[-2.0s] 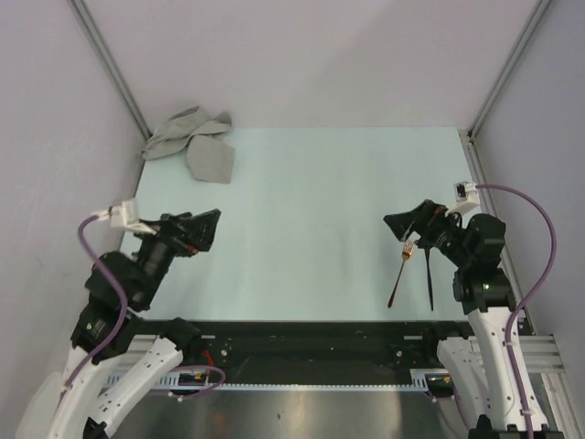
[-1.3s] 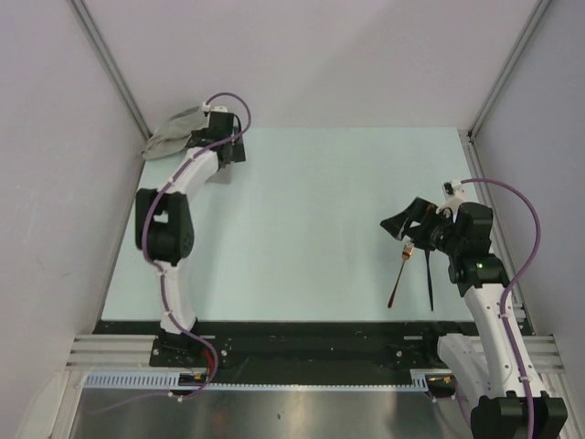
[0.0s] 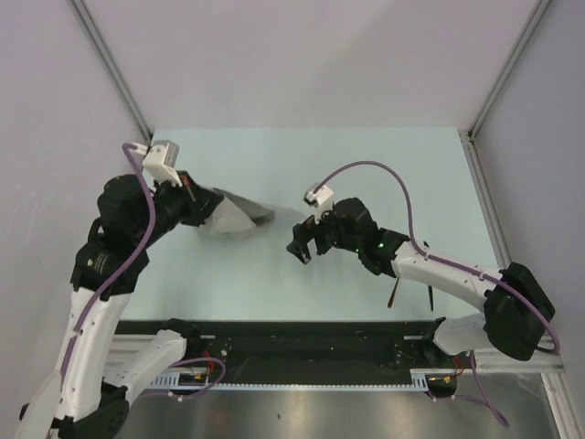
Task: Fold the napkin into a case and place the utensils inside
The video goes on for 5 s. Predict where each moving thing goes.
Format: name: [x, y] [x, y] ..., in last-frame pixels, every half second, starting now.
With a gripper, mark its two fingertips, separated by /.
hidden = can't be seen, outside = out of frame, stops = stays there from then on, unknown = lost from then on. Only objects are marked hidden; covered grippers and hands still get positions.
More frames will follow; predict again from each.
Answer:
grey cloth napkin: [231, 212] [243, 238] [246, 244] [254, 261] [261, 277] [292, 239] [293, 227] [293, 227] [293, 227] [285, 228] [282, 228]
robot's left gripper: [224, 194]/[224, 194] [239, 223]/[239, 223] [233, 220]/[233, 220] [141, 224]/[141, 224] [178, 199]/[178, 199] [231, 165]/[232, 165] [214, 156]/[233, 157] [237, 244]/[252, 237] [222, 251]/[234, 239] [194, 234]/[208, 222] [228, 262]/[241, 252]
robot's right gripper: [289, 246]/[310, 228] [275, 276]/[290, 249] [278, 253]/[284, 246] [308, 205]/[308, 205] [329, 187]/[329, 187] [331, 156]/[332, 155] [365, 153]/[388, 152] [340, 222]/[367, 221] [314, 261]/[340, 254] [266, 268]/[292, 259] [327, 241]/[354, 240]

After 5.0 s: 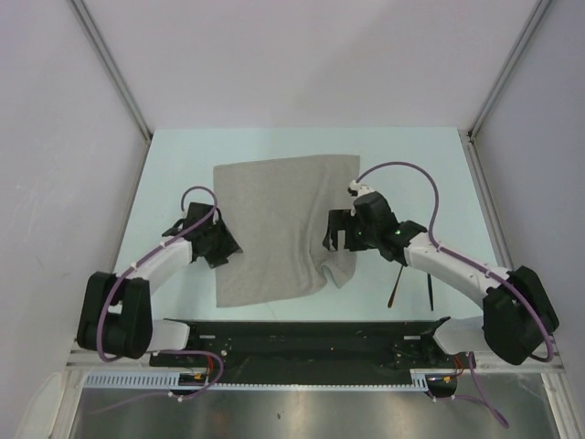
robot's left gripper: [228, 260]/[241, 251] [226, 261]/[239, 252] [215, 257]/[226, 248] [214, 241]/[229, 232] [229, 264]/[243, 256] [212, 268]/[228, 259] [195, 286]/[212, 268] [195, 305]/[211, 284] [192, 315]/[209, 295] [192, 318]/[208, 300] [198, 306]/[211, 288]
robot's right gripper: [325, 243]/[352, 241] [346, 248]/[361, 249] [345, 253]/[352, 252] [372, 239]/[376, 239] [371, 227]/[402, 231] [375, 262]/[394, 268] [371, 277]/[385, 282] [371, 276]/[382, 281] [372, 278]/[372, 278] stops

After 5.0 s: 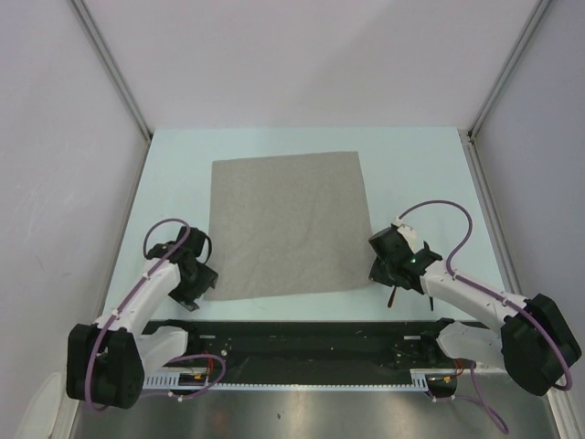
grey cloth napkin: [290, 227] [290, 226] [285, 228] [262, 247] [257, 258] [272, 233] [274, 232] [273, 239] stops
robot's left gripper: [197, 306]/[211, 288] [207, 300]/[211, 294] [202, 258]/[202, 258] [113, 213]/[113, 213] [156, 159]/[156, 159] [203, 168]/[203, 168] [203, 198]/[203, 198] [191, 255]/[191, 255] [194, 260]/[194, 260] stops
robot's right gripper: [374, 276]/[374, 276] [375, 275]/[375, 275] [368, 255]/[368, 255] [412, 215]/[412, 215] [367, 163]/[367, 163] [339, 161]/[339, 161] [349, 194]/[349, 194] [353, 250]/[353, 250] [353, 256]/[353, 256] [353, 259]/[353, 259] [352, 261]/[352, 261]

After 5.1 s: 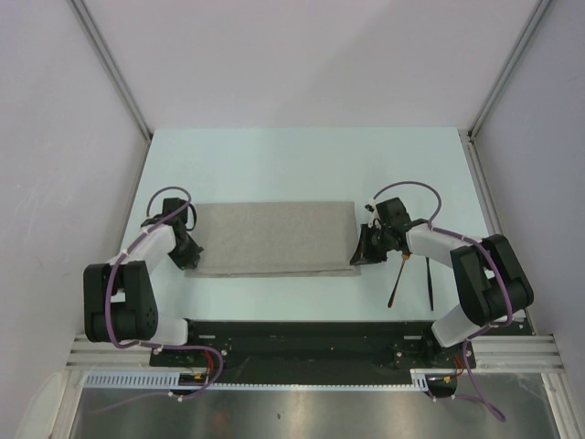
grey cloth napkin: [272, 240] [272, 240] [272, 240] [272, 240] [272, 240] [273, 240] [273, 240] [273, 240] [313, 240] [302, 239] [277, 239]
robot's left gripper: [193, 266]/[193, 266] [192, 269]/[192, 269] [176, 264]/[190, 253] [198, 260]/[199, 260] [199, 268]/[199, 268] [194, 251]/[200, 246] [224, 240]/[232, 237] stops
robot's right gripper: [352, 262]/[352, 262] [352, 264]/[352, 264] [352, 250]/[366, 252] [351, 254]/[355, 254] [349, 266]/[350, 266] [351, 254]/[362, 256] [349, 237]/[363, 237] [352, 235]/[352, 235] [395, 238]/[395, 238] [326, 220]/[326, 220] [257, 231]/[257, 231]

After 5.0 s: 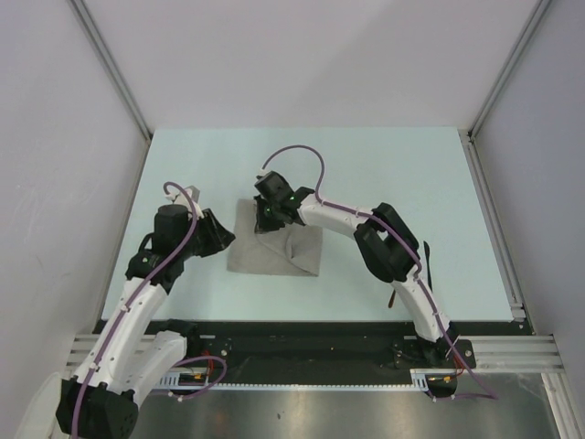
robot's left gripper: [225, 238]/[233, 236] [223, 238]/[231, 235] [223, 239]/[231, 237] [223, 239]/[231, 237] [221, 239]/[231, 236] [241, 240]/[245, 238] [256, 216]/[256, 216] [255, 220]/[255, 220] [255, 220]/[255, 220] [249, 215]/[251, 214] [234, 206]/[236, 204]
robot's right gripper: [257, 231]/[257, 231] [248, 228]/[248, 228] [245, 227]/[245, 227] [244, 227]/[244, 227] [232, 227]/[243, 228] [268, 210]/[279, 211] [275, 222]/[280, 222] [273, 228]/[279, 228] [269, 230]/[269, 230] [247, 250]/[247, 250] [240, 249]/[240, 249]

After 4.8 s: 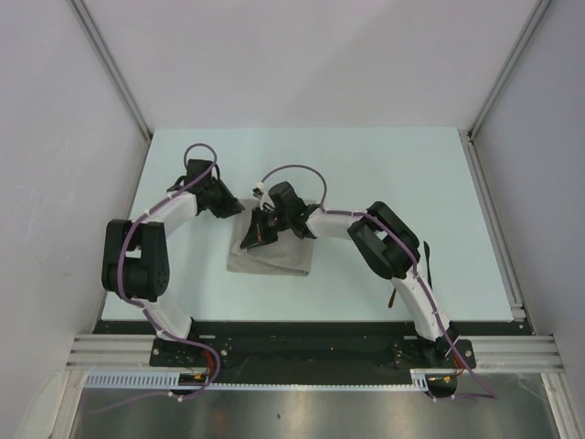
grey cloth napkin: [271, 237] [271, 237] [271, 237] [272, 237] [273, 237] [273, 237] [273, 237] [280, 234] [295, 227] [304, 222] [304, 221]
robot's left gripper: [241, 210]/[243, 208] [231, 202]/[234, 200] [247, 210]/[248, 209] [250, 212]/[251, 211] [246, 209]/[248, 208] [243, 205]/[246, 204] [232, 190]/[239, 186] [228, 230]/[238, 228] [241, 210]/[253, 208] [253, 218]/[266, 215] [246, 223]/[259, 222]
robot's right gripper: [242, 248]/[242, 248] [234, 253]/[238, 254] [265, 241]/[270, 242] [302, 271]/[302, 271] [302, 260]/[302, 260] [305, 267]/[306, 267] [310, 266]/[321, 270] [307, 271]/[310, 272] [343, 233]/[343, 233] [360, 198]/[373, 203] [350, 244]/[362, 247]

